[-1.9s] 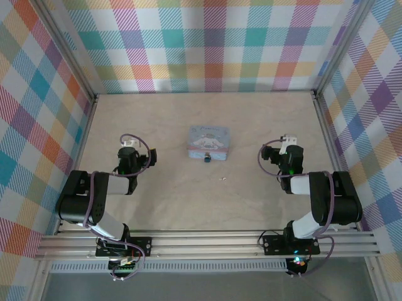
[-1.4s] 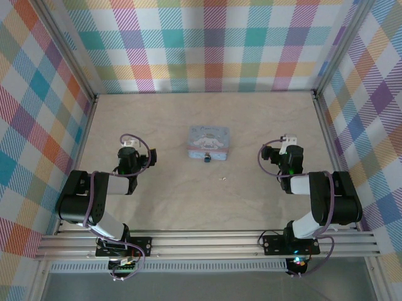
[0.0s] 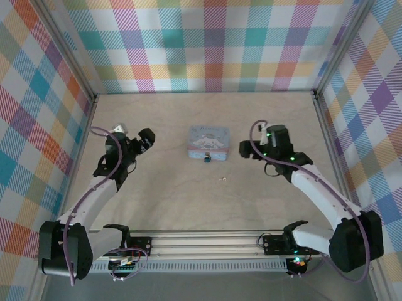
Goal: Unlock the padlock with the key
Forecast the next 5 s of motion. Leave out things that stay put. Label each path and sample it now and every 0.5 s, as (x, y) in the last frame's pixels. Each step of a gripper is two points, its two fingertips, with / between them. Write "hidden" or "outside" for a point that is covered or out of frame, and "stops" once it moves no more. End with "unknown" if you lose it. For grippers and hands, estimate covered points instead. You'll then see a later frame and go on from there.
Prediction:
robot's left gripper: (134, 143)/(150, 132) (150, 152)/(165, 141) (150, 152)/(165, 141) (150, 152)/(164, 141) (149, 152)/(163, 140) (149, 152)/(164, 140) (165, 148)/(171, 134) (181, 155)/(182, 143) (184, 153)/(184, 143) (185, 150)/(185, 148) (184, 146)/(184, 146)
robot's right gripper: (243, 146)/(262, 145) (223, 179)/(237, 176) (221, 178)/(230, 176) (222, 179)/(228, 177) (225, 178)/(225, 177) (226, 176)/(226, 176) (214, 152)/(214, 151) (200, 141)/(200, 141) (189, 150)/(189, 150) (187, 148)/(187, 148) (190, 154)/(196, 149)

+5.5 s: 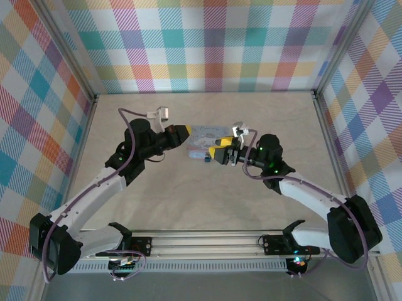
small silver key: (191, 130) (196, 135) (199, 138) (200, 139) hidden hidden hidden (201, 134) (200, 136) (201, 139) (201, 140)
robot's left gripper: (191, 129)/(191, 129) (197, 129)/(197, 129) (200, 132)/(200, 132) (201, 134)/(201, 134) (201, 137)/(201, 137) (200, 138)/(201, 138) (195, 129)/(201, 131) (199, 130)/(202, 130) (200, 133)/(200, 133) (201, 135)/(201, 135) (201, 136)/(201, 136)
robot's right gripper: (210, 149)/(215, 142) (202, 146)/(203, 140) (199, 143)/(198, 139) (198, 143)/(198, 141) (199, 143)/(199, 142) (199, 145)/(199, 144) (203, 140)/(203, 140) (204, 136)/(204, 136) (203, 139)/(203, 139) (201, 145)/(202, 144) (202, 145)/(203, 144)

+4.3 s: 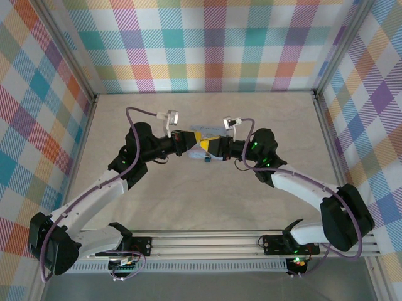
small silver key: (200, 139) (201, 140) (201, 141) (225, 139) (258, 147) (266, 153) (263, 154) (252, 153) (232, 151) (218, 149) (215, 149)
robot's left gripper: (201, 135)/(201, 135) (201, 136)/(201, 136) (201, 136)/(202, 136) (194, 129)/(205, 131) (211, 136)/(226, 137) (224, 146)/(239, 148) (222, 149)/(236, 151) (216, 156)/(231, 158) (205, 153)/(223, 156) (179, 163)/(198, 163) (189, 161)/(203, 161)
robot's right gripper: (201, 144)/(201, 143) (202, 145)/(203, 144) (203, 144)/(203, 144) (220, 139)/(220, 139) (263, 152)/(263, 153) (268, 158)/(269, 158) (265, 159)/(265, 159) (255, 156)/(255, 156) (235, 158)/(235, 158) (217, 151)/(217, 151) (216, 153)/(217, 153)

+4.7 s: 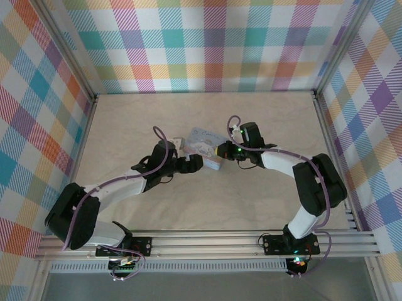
small silver key: (215, 149) (215, 149) (215, 149) (215, 149) (215, 149) (215, 149) (216, 150) (217, 155) (215, 165) (213, 170) (211, 168)
robot's left gripper: (184, 160)/(201, 160) (191, 162)/(204, 163) (193, 165)/(203, 166) (194, 164)/(204, 166) (197, 163)/(205, 164) (200, 164)/(205, 165) (201, 164)/(205, 164) (202, 164)/(205, 164) stops
robot's right gripper: (216, 152)/(216, 152) (217, 153)/(217, 153) (216, 153)/(216, 153) (216, 153)/(216, 153) (216, 153)/(216, 153) (216, 153)/(216, 153) (216, 153)/(216, 153) (223, 157)/(223, 157) (221, 177)/(221, 177) (215, 173)/(215, 173) (213, 171)/(213, 171)

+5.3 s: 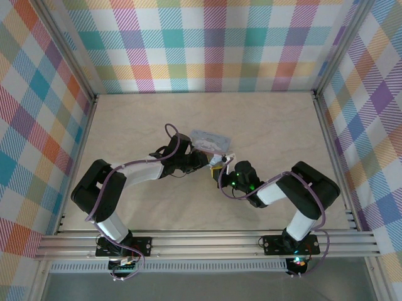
small silver key: (210, 167) (209, 165) (208, 164) (207, 163) (205, 161) (203, 159) (202, 158) (204, 159) (206, 163) (207, 166) (205, 168)
light blue tin box: (209, 149) (208, 149) (206, 149) (204, 148) (200, 146) (197, 145) (197, 144) (198, 145) (200, 147) stops
robot's left gripper: (205, 164)/(208, 162) (205, 163)/(208, 162) (204, 162)/(207, 161) (203, 162)/(206, 161) (201, 160)/(204, 159) (200, 158)/(202, 156) (199, 158)/(202, 156) (200, 158)/(202, 156) (203, 163)/(206, 161) (197, 165)/(204, 161) (194, 172)/(199, 167)
robot's right gripper: (212, 169)/(212, 169) (212, 169)/(212, 169) (211, 167)/(211, 167) (210, 166)/(211, 166) (208, 163)/(208, 163) (205, 159)/(205, 159) (204, 159)/(204, 159) (205, 160)/(205, 159) (208, 165)/(208, 165) (209, 168)/(209, 168) (208, 170)/(208, 170)

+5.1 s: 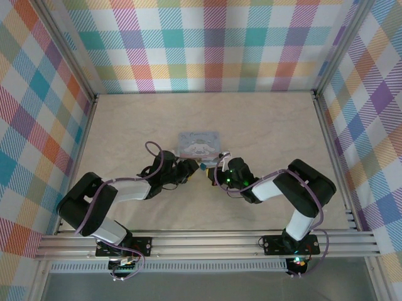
robot's left gripper: (194, 171)/(199, 166) (196, 173)/(200, 168) (198, 171)/(201, 167) (200, 168)/(202, 166) stops
robot's right gripper: (207, 170)/(207, 170) (206, 172)/(206, 172) (204, 173)/(204, 173) (204, 173)/(204, 173) (204, 172)/(209, 172) (209, 168)/(218, 161) (206, 182)/(210, 169) (206, 179)/(208, 172) (204, 172)/(205, 169) stops

